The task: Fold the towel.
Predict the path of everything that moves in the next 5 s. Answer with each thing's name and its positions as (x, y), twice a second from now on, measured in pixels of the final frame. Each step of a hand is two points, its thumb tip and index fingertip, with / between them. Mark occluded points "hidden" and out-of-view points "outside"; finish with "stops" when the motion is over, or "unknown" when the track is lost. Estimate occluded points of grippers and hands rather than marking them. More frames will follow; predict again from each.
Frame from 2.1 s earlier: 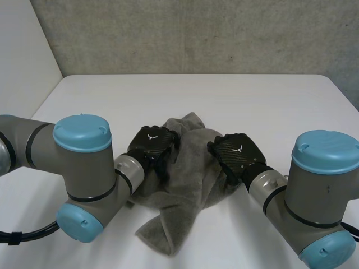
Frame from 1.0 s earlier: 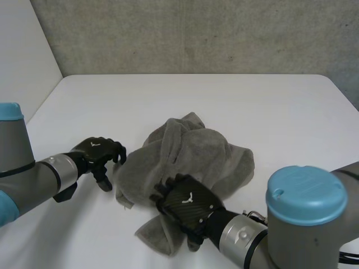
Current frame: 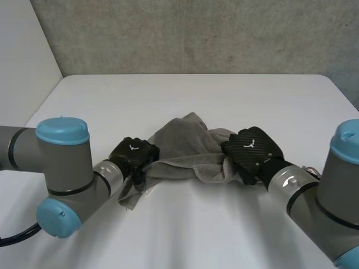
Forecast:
grey towel: (191, 157) (196, 151) (196, 57) (194, 129) (193, 142) (191, 141) (192, 142) (194, 142) (194, 143) (194, 143) (189, 126)
left hand: (140, 185)/(155, 161) (144, 171)/(156, 150) (114, 38)/(119, 31) (111, 123)/(118, 108) (111, 139)/(118, 122) (109, 132)/(117, 115) (101, 127)/(109, 110) (93, 122)/(101, 107) (94, 124)/(102, 109) (95, 126)/(103, 110) (94, 106)/(101, 89)
right hand: (245, 181)/(223, 150) (255, 165)/(231, 134) (255, 63)/(216, 22) (258, 159)/(222, 127) (250, 181)/(224, 145) (216, 180)/(200, 139) (240, 175)/(228, 136) (271, 175)/(259, 137) (275, 189)/(261, 147) (277, 186)/(266, 152) (275, 153)/(261, 126)

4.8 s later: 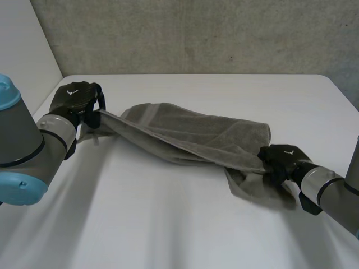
grey towel: (194, 143) (181, 101) (178, 87) (186, 105) (188, 110) (189, 115) (193, 119) (197, 124) (202, 134) (207, 144) (210, 152)
left hand: (95, 126)/(103, 110) (92, 75)/(99, 57) (79, 54)/(87, 33) (68, 75)/(79, 53) (84, 96)/(94, 76) (100, 116)/(110, 100) (101, 132)/(112, 115) (98, 147)/(110, 129) (104, 143)/(116, 126) (111, 139)/(122, 122) (117, 137)/(130, 115)
right hand: (273, 182)/(260, 157) (277, 109)/(262, 79) (290, 70)/(271, 41) (301, 86)/(281, 62) (290, 106)/(272, 83) (278, 126)/(262, 104) (288, 138)/(271, 114) (303, 147)/(284, 120) (305, 145)/(286, 120) (308, 143)/(288, 120) (307, 142)/(288, 118)

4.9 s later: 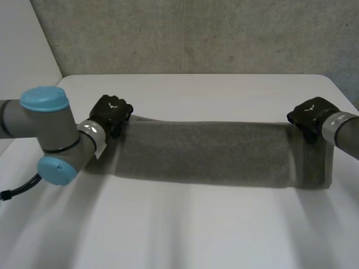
grey towel: (211, 152) (206, 151) (206, 151) (206, 151) (210, 151) (225, 153) (222, 157) (220, 160) stops
left hand: (116, 136)/(127, 119) (123, 139)/(141, 98) (106, 129)/(118, 77) (109, 149)/(123, 99) (111, 165)/(127, 115) (111, 163)/(127, 113) (117, 154)/(131, 100) (132, 150)/(146, 94) (148, 159)/(165, 104) (147, 159)/(163, 103) (145, 159)/(162, 103)
right hand: (310, 141)/(290, 120) (297, 147)/(278, 110) (314, 130)/(296, 80) (315, 156)/(299, 124) (322, 175)/(308, 158) (326, 169)/(312, 150) (237, 177)/(217, 154) (215, 173)/(190, 137) (270, 171)/(251, 140) (249, 159)/(230, 131) (277, 165)/(260, 134)

